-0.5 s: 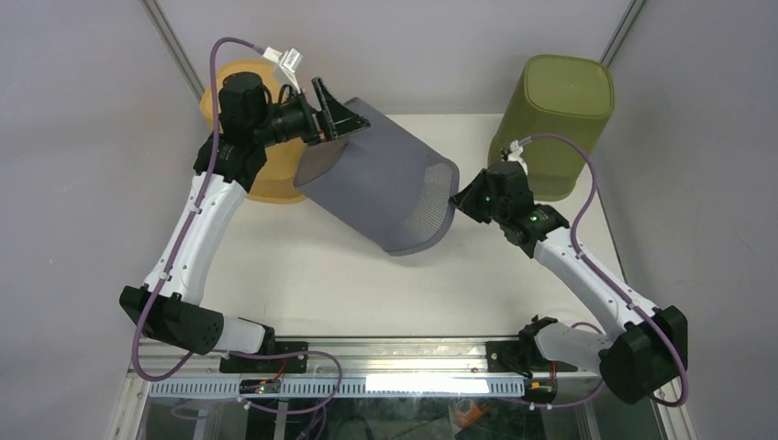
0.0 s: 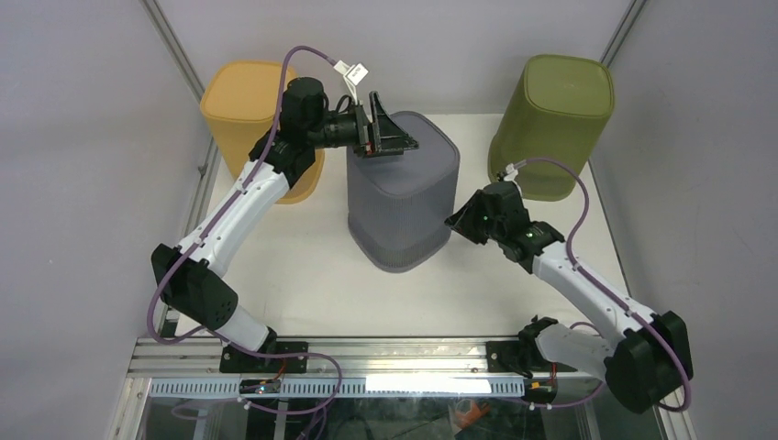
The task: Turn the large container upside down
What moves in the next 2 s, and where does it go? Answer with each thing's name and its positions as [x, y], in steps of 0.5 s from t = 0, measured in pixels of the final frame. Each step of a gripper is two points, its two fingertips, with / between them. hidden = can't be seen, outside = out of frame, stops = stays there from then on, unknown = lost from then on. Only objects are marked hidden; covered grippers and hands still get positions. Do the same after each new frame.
large gray container: [401, 191] [400, 186] [405, 148] [410, 119] [410, 119]
robot's left gripper: [403, 148]/[418, 142] [378, 136]/[395, 148] [330, 151]/[357, 154] [320, 170]/[350, 168] [316, 175]/[347, 171]
robot's right gripper: [447, 221]/[452, 225] [411, 224]/[420, 221] [372, 189]/[386, 188] [396, 174]/[425, 175] [442, 159]/[476, 162]

